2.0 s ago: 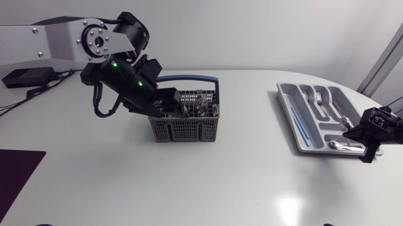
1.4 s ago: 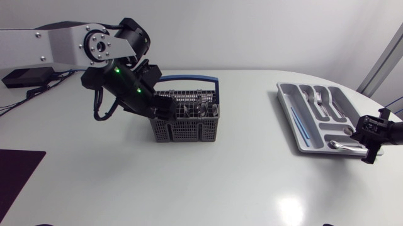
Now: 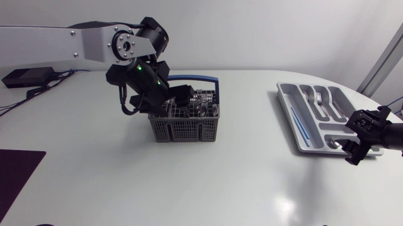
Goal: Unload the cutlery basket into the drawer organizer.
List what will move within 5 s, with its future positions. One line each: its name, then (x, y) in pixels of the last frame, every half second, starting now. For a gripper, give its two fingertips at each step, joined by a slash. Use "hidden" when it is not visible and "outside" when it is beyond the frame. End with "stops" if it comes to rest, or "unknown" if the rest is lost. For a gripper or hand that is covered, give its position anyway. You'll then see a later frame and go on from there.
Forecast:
robot's left gripper: (166, 119)/(190, 116) (174, 115)/(194, 112) (180, 116)/(193, 113) (183, 116)/(193, 114) (179, 114)/(189, 111) (179, 115)/(189, 112) (180, 117)/(190, 114) (184, 115)/(191, 113) (186, 116)/(191, 115) stops
robot's right gripper: (334, 143)/(345, 128) (301, 145)/(313, 126) (271, 153)/(283, 133) (261, 156)/(272, 136) (259, 157)/(270, 136) (258, 157)/(269, 137) (259, 160)/(269, 139) (259, 160)/(269, 140) (259, 161)/(269, 140) (259, 161)/(270, 141) (252, 163)/(262, 143)

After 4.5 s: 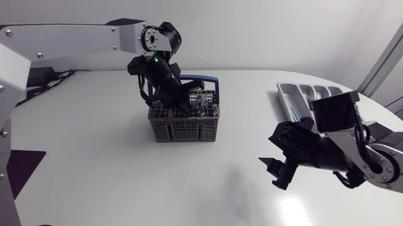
small metal spoon: (188, 119) (188, 119) (190, 118) (191, 112) (189, 105) (185, 99) (190, 113) (205, 129) (218, 152) (222, 155) (223, 153)
robot's left gripper: (189, 117)/(190, 117) (189, 117)/(190, 117) (190, 115)/(190, 115) (192, 109)/(193, 108) (191, 99)/(192, 99) (184, 92)/(184, 92) (187, 108)/(188, 108) (204, 132)/(204, 132) (217, 159)/(217, 159) (220, 160)/(220, 161) (221, 160)/(222, 160)
robot's right gripper: (259, 161)/(270, 141) (252, 163)/(262, 143) (240, 166)/(250, 146) (238, 166)/(248, 145) (237, 166)/(247, 146) (237, 163)/(248, 142) (239, 159)/(251, 137) (237, 169)/(247, 145) (228, 170)/(236, 145) (218, 173)/(225, 152) (217, 165)/(219, 158)

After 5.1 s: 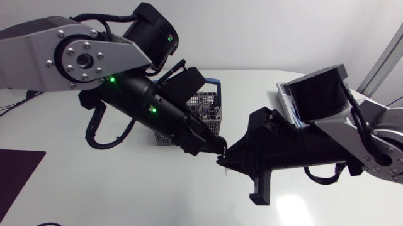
small metal spoon: (224, 153) (229, 151) (258, 138) (298, 128) (327, 128) (348, 130) (358, 135) (353, 142) hidden hidden hidden
robot's left gripper: (221, 159)/(221, 159) (219, 156)/(219, 156) (212, 131)/(212, 131) (188, 127)/(189, 127) (173, 124)/(173, 124) (170, 123)/(171, 123) (159, 121)/(185, 127) (156, 125)/(183, 131) (155, 130)/(181, 136) stops
robot's right gripper: (217, 164)/(218, 160) (220, 161)/(220, 161) (251, 147)/(251, 147) (294, 135)/(294, 135) (325, 137)/(325, 137) (346, 140)/(346, 140) (351, 141)/(351, 141) (350, 148)/(354, 141) (351, 148)/(361, 132) (322, 149)/(335, 130) (294, 148)/(308, 129)

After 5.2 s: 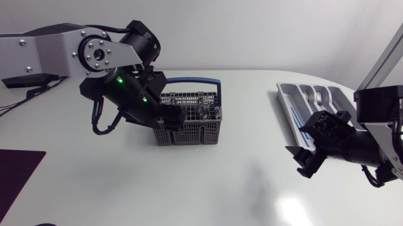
small metal spoon: (204, 119) (204, 119) (204, 119) (204, 119) (204, 119) (204, 119) (204, 119) (204, 119) (204, 119) (204, 115) (204, 111)
robot's left gripper: (157, 132)/(184, 138) (161, 132)/(188, 134) (173, 126)/(195, 124) (187, 113)/(208, 110) (192, 113)/(210, 113) (197, 112)/(209, 112) (199, 115)/(209, 115) (203, 113)/(209, 114) (205, 115)/(207, 115) (207, 113)/(207, 113) (207, 106)/(207, 106)
robot's right gripper: (285, 150)/(299, 131) (270, 152)/(285, 135) (260, 154)/(275, 137) (256, 154)/(270, 137) (254, 154)/(268, 136) (254, 154)/(268, 137) (254, 154)/(268, 136) (253, 155)/(267, 137) (253, 156)/(267, 138) (252, 158)/(266, 139) (251, 161)/(264, 142)

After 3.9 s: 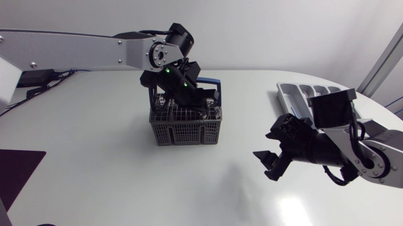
small metal spoon: (204, 119) (204, 115) (204, 112) (204, 107) (199, 98) (199, 108) (205, 133) (215, 150) (228, 159) (239, 166) (245, 162)
robot's left gripper: (204, 115)/(208, 115) (207, 114)/(207, 114) (207, 106)/(207, 106) (205, 97)/(205, 97) (199, 86)/(199, 86) (193, 94)/(193, 94) (205, 134)/(205, 134) (218, 155)/(218, 156) (230, 171)/(230, 171) (240, 166)/(240, 166) (248, 159)/(248, 160)
robot's right gripper: (253, 156)/(267, 138) (252, 157)/(266, 139) (251, 160)/(264, 142) (251, 161)/(264, 142) (252, 160)/(265, 141) (257, 161)/(271, 141) (261, 168)/(276, 146) (264, 179)/(276, 156) (258, 183)/(268, 159) (246, 180)/(253, 156) (240, 177)/(244, 161)

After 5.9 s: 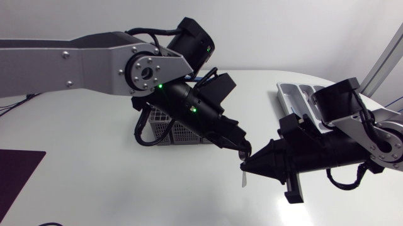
small metal spoon: (244, 164) (259, 159) (273, 154) (309, 144) (343, 136) (359, 135) (354, 142) (350, 146) stops
robot's left gripper: (246, 156)/(246, 156) (225, 121)/(246, 125) (185, 104)/(208, 106) (172, 106)/(197, 110) (167, 105)/(193, 110) (165, 106)/(191, 110) (164, 107)/(190, 111) (164, 104)/(190, 108) (166, 107)/(193, 110) (166, 110)/(192, 114) (162, 115)/(187, 119)
robot's right gripper: (241, 169)/(241, 168) (245, 167)/(245, 167) (270, 161)/(270, 161) (306, 150)/(306, 150) (342, 142)/(342, 142) (356, 137)/(356, 137) (358, 143)/(358, 141) (358, 148)/(361, 136) (321, 139)/(328, 125) (268, 129)/(276, 117) (225, 115)/(236, 109)

